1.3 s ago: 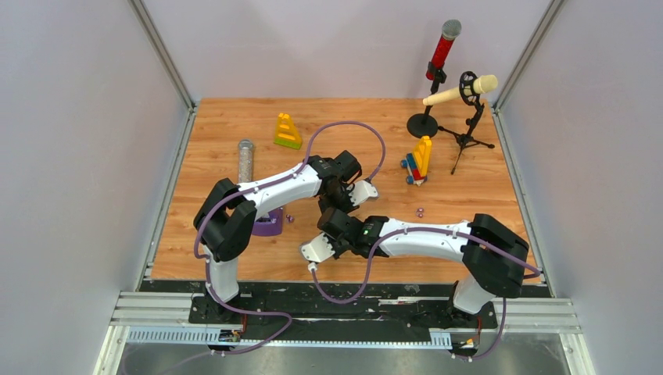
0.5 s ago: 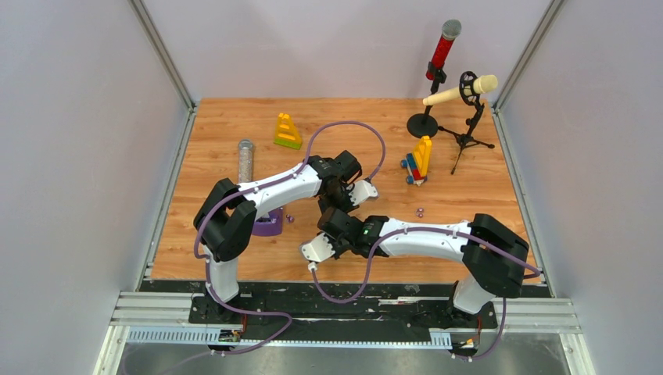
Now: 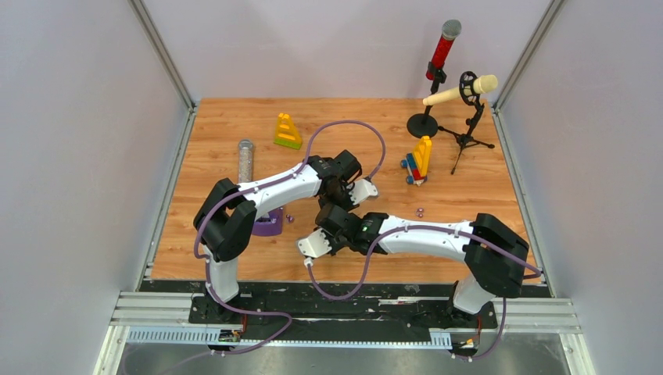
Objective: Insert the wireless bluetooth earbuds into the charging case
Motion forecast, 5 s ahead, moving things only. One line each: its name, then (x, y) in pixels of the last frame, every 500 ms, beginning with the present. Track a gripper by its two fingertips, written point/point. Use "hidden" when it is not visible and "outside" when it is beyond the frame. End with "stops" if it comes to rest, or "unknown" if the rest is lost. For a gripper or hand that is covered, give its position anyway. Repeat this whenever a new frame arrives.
black charging case: hidden hidden hidden hidden hidden (328, 217) (323, 208) (319, 201) stops
robot's left gripper: (334, 219)/(334, 222) (335, 217)/(336, 219) (335, 215)/(336, 217) (334, 217)/(335, 220) (331, 214)/(332, 217) (328, 211)/(329, 214) (320, 202)/(321, 204) (314, 196)/(316, 198) stops
robot's right gripper: (340, 226)/(337, 219) (341, 220)/(339, 216) (340, 218)/(339, 215) (355, 217)/(355, 211) (379, 222)/(380, 218) (376, 231)/(377, 227) (374, 231)/(378, 224) (373, 239)/(377, 234) stops

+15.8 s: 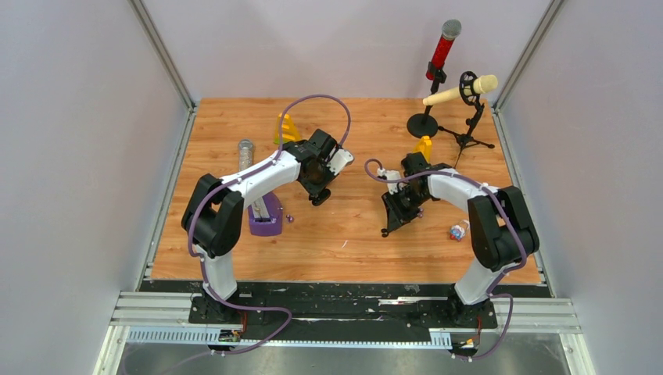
black charging case: (321, 197) (321, 196) (321, 195) (321, 194) (323, 188) (328, 172) (331, 177) stops
black earbud: (384, 233) (384, 233) (383, 233) (382, 232) (375, 209) (355, 173) (342, 172) (335, 183) stops
robot's left gripper: (315, 192)/(317, 194) (315, 192)/(317, 194) (316, 190)/(317, 192) (316, 189)/(317, 191) (317, 181)/(319, 183) (323, 168)/(326, 169) (326, 175)/(328, 175) stops
robot's right gripper: (389, 230)/(392, 228) (386, 234)/(389, 232) (382, 234)/(387, 232) (381, 233)/(383, 233) (377, 207)/(378, 206) (356, 173)/(358, 173) (343, 171)/(345, 172) (337, 184)/(338, 184) stops

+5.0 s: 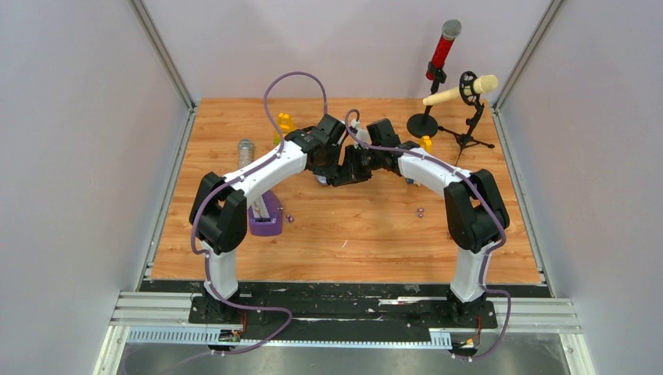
black charging case: (331, 179) (332, 179) (333, 179) (335, 179) (344, 180) (354, 186) (362, 194) (367, 200) (369, 201) (373, 204) (374, 205)
robot's left gripper: (329, 175)/(332, 176) (330, 175)/(332, 176) (330, 175)/(332, 175) (330, 175)/(333, 176) (337, 177)/(339, 177) (352, 183)/(354, 184) (361, 194)/(363, 196) (362, 197)/(364, 199) (364, 197)/(366, 199) (369, 199)/(370, 201) (370, 200)/(371, 202)
robot's right gripper: (336, 182)/(337, 182) (337, 180)/(339, 181) (334, 180)/(339, 180) (335, 177)/(341, 177) (352, 180)/(366, 172) (369, 197)/(372, 179) (372, 210)/(371, 188) stops

